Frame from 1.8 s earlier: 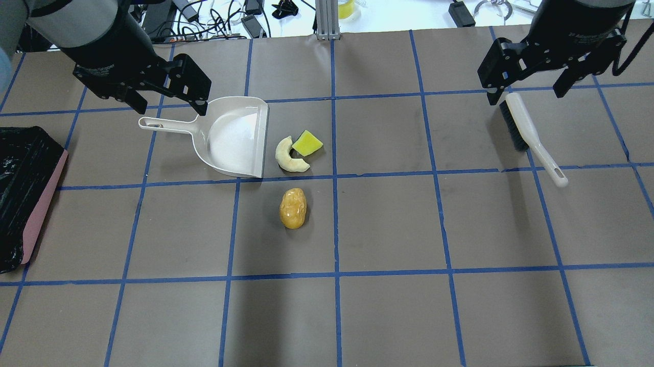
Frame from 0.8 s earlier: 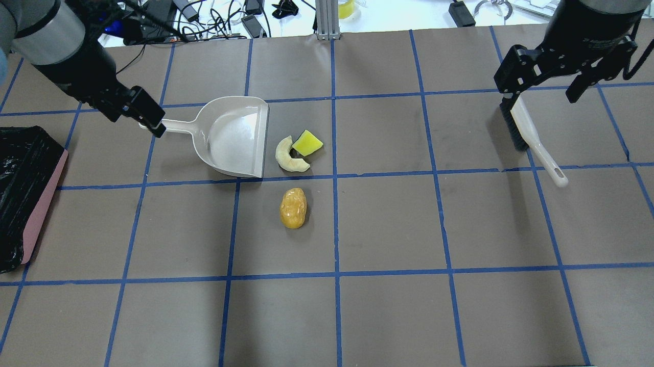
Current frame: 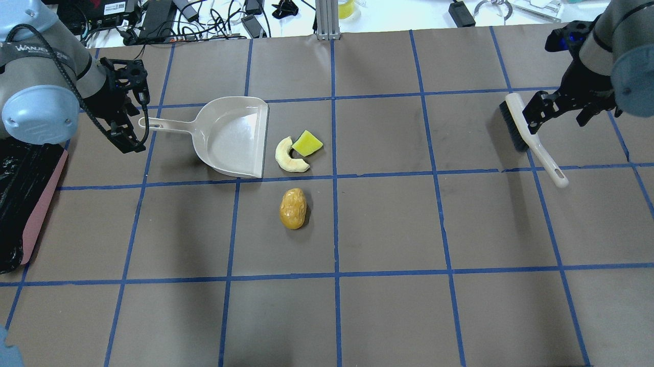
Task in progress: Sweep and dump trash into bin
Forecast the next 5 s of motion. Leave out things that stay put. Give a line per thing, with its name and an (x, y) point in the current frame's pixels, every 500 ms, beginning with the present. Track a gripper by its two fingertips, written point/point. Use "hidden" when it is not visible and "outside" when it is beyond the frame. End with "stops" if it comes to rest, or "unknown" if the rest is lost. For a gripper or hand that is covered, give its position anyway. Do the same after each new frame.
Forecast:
white brush with black bristles: (528, 135) (528, 135) (528, 135) (528, 135) (528, 135) (520, 133) (483, 134) (417, 143) (372, 151) (337, 150) (302, 145)
pale curved peel: (289, 157) (289, 157) (289, 157) (289, 157) (289, 157) (289, 157) (289, 157) (289, 157) (289, 157) (285, 158) (275, 160)
robot's left gripper: (138, 118)/(143, 151) (149, 116)/(150, 148) (152, 120)/(152, 150) (154, 114)/(150, 144) (158, 111)/(154, 141) (160, 116)/(157, 143) (161, 125)/(160, 136) stops
robot's right gripper: (532, 131)/(577, 124) (533, 149)/(572, 142) (531, 159)/(566, 152) (535, 166)/(554, 163) (537, 167)/(550, 165) (537, 166)/(548, 164) (488, 162)/(499, 161) (414, 174)/(425, 174) (372, 188)/(383, 187) (337, 179)/(348, 178) (307, 174)/(317, 174)

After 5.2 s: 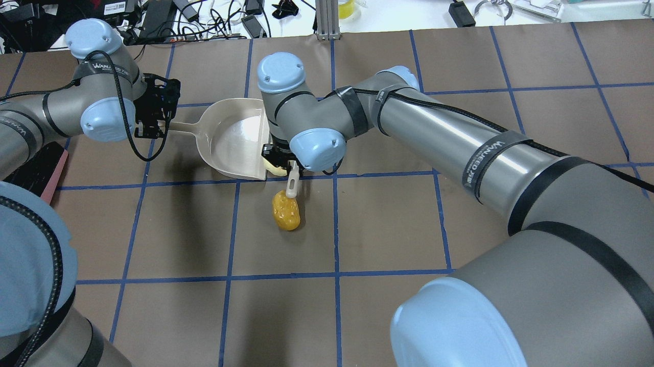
white dustpan: (225, 138) (225, 138) (225, 138) (221, 145) (219, 150) (217, 161) (218, 168) (219, 174) stops
white brush with black bristles: (291, 144) (254, 152) (238, 148) (242, 140) (272, 131) (305, 170) (302, 202) (298, 234) (298, 237) (277, 213) (254, 191)
pale curved peel: (272, 161) hidden hidden (238, 165) (236, 170) (234, 182) (234, 190) (233, 198) (233, 198) (233, 198) hidden
yellow sponge piece: hidden hidden hidden hidden (230, 155) (228, 166) (229, 173) (230, 180) (230, 180) (230, 180) hidden
orange-brown potato: (286, 210) (285, 209) (285, 209) (285, 209) (285, 209) (285, 209) hidden hidden hidden hidden (250, 151)
robot's left gripper: (164, 127)/(162, 138) (164, 127)/(162, 138) (164, 127)/(162, 138) (162, 126)/(159, 137) (161, 131)/(157, 142) (156, 141)/(152, 153) (158, 155)/(154, 167) stops
robot's right gripper: (290, 174)/(300, 175) (235, 183)/(245, 185) (223, 176)/(233, 178) (222, 170)/(233, 172) (261, 162)/(272, 165) (293, 198)/(304, 202) (290, 237)/(301, 241) (281, 264)/(292, 268) (282, 268)/(292, 272) (261, 241)/(271, 245) (235, 218)/(245, 221)

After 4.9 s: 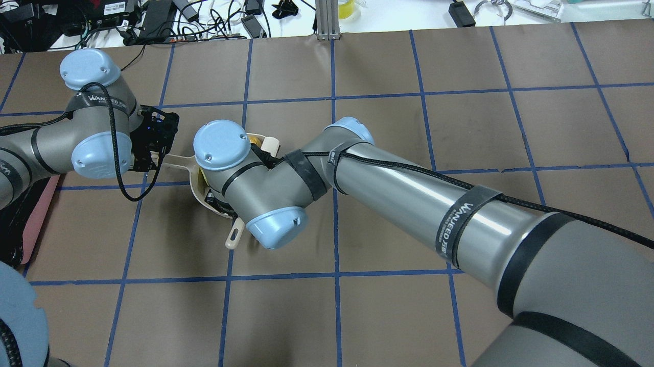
white dustpan: (219, 174) (219, 174) (218, 174) (197, 163) (165, 154) (91, 159) (32, 167) (5, 174) hidden hidden hidden
white brush with black bristles: (253, 191) (256, 192) (263, 191) (308, 160) (365, 125) (439, 108) (493, 104) (513, 114) (515, 122) (517, 131) (515, 131)
pale curved peel: hidden hidden hidden hidden (173, 164) (101, 169) (59, 172) hidden hidden hidden hidden
yellow sponge piece: hidden hidden hidden hidden (154, 155) (81, 160) (39, 163) hidden hidden hidden hidden
orange-brown potato: (250, 151) (249, 151) (247, 151) (225, 140) (192, 131) (125, 133) (54, 139) (1, 147) hidden hidden hidden
robot's left gripper: (158, 159)/(155, 170) (158, 159)/(155, 170) (158, 158)/(154, 170) (143, 155)/(141, 167) (99, 148)/(96, 161) (20, 146)/(16, 160) outside outside outside outside outside
robot's right gripper: (239, 220)/(249, 223) (239, 220)/(249, 223) (249, 224)/(260, 227) (288, 200)/(300, 202) (356, 153)/(368, 155) (444, 128)/(456, 128) (498, 137)/(509, 137) (518, 146)/(529, 145) (521, 157)/(532, 157) (520, 161)/(530, 161) (519, 162)/(530, 162)

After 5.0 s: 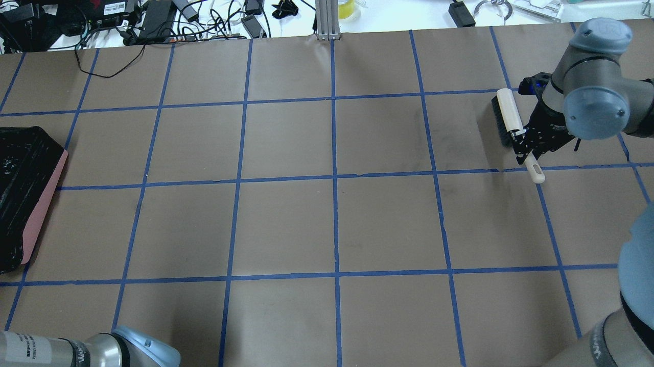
white dustpan: hidden hidden hidden hidden hidden (79, 124) (175, 115) (211, 126) (229, 132) stops
robot's left gripper: outside outside outside outside outside outside (110, 110)/(108, 122) (150, 122)/(149, 133) (169, 123)/(167, 134) (167, 124)/(164, 136) (174, 110)/(172, 127)
robot's right gripper: (519, 162)/(530, 162) (522, 161)/(533, 160) (526, 163)/(537, 162) (523, 163)/(536, 163) (515, 158)/(552, 157) (534, 135)/(577, 132) (541, 99)/(594, 97) (477, 103)/(532, 97) (448, 106)/(502, 99) stops

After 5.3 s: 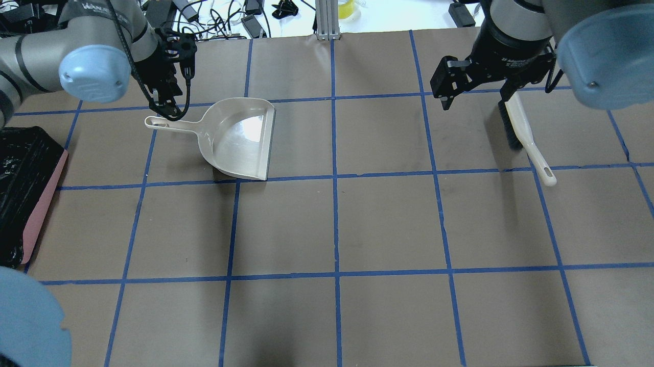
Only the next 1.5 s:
robot's left gripper: (179, 98)/(179, 116) (167, 79)/(185, 110) (165, 91)/(207, 113) (148, 97)/(203, 106)
robot's right gripper: (445, 105)/(499, 98) (447, 99)/(502, 92) (453, 96)/(508, 87) (455, 96)/(510, 87)

